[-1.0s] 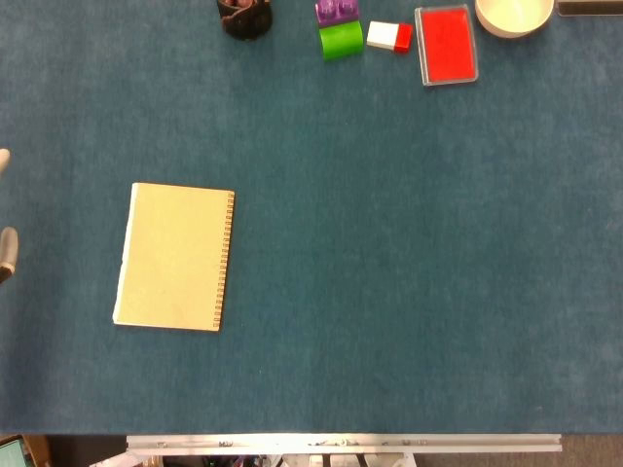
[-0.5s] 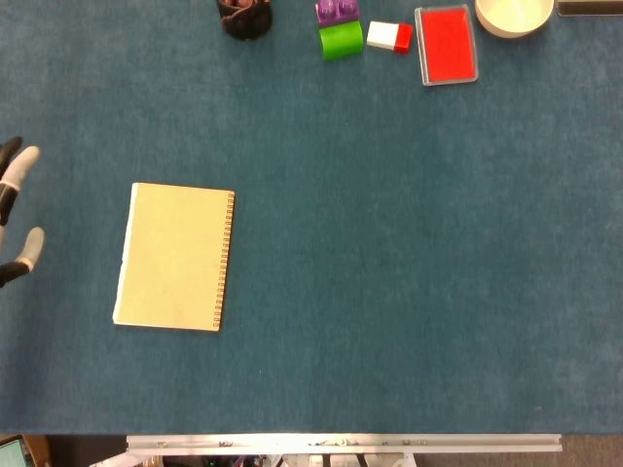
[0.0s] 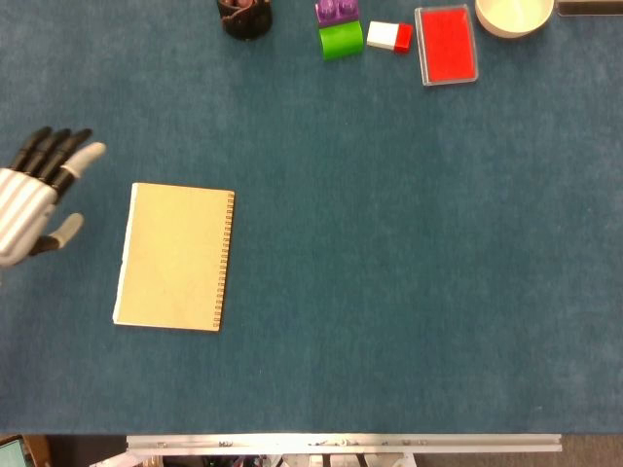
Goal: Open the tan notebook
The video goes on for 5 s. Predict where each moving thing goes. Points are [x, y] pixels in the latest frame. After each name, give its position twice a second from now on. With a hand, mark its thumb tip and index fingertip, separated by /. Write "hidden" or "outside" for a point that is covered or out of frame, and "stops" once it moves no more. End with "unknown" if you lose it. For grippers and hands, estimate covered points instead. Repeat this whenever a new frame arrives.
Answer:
tan spiral notebook: [174, 257] [174, 257] [174, 257] [174, 257] [179, 257] [203, 260] [237, 261] [263, 262] [282, 265] [294, 267] [293, 267]
five-fingered robot hand: [79, 216]/[102, 147] [119, 233]/[163, 175] [121, 245]/[177, 196] [120, 248]/[175, 198] [131, 254]/[184, 205] [156, 256]/[204, 203] [190, 258]/[229, 199] [226, 262]/[259, 223] [260, 267]/[288, 240] [278, 262]/[293, 257] [276, 259]/[284, 260]

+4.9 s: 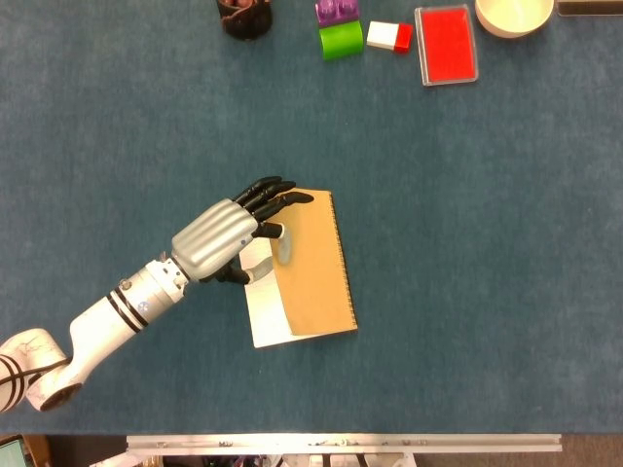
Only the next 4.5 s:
tan spiral notebook: [294, 267] [288, 267] [252, 247] [196, 207] [179, 202] [208, 228] [213, 249] [229, 262] stops
five-fingered robot hand: [275, 260]/[283, 261] [278, 256]/[285, 257] [234, 229]/[244, 232] [173, 190]/[183, 193] [182, 193]/[191, 198] [227, 228]/[236, 233] [259, 269]/[269, 275] [284, 302]/[319, 278] [279, 285]/[314, 240] [159, 232]/[178, 175]

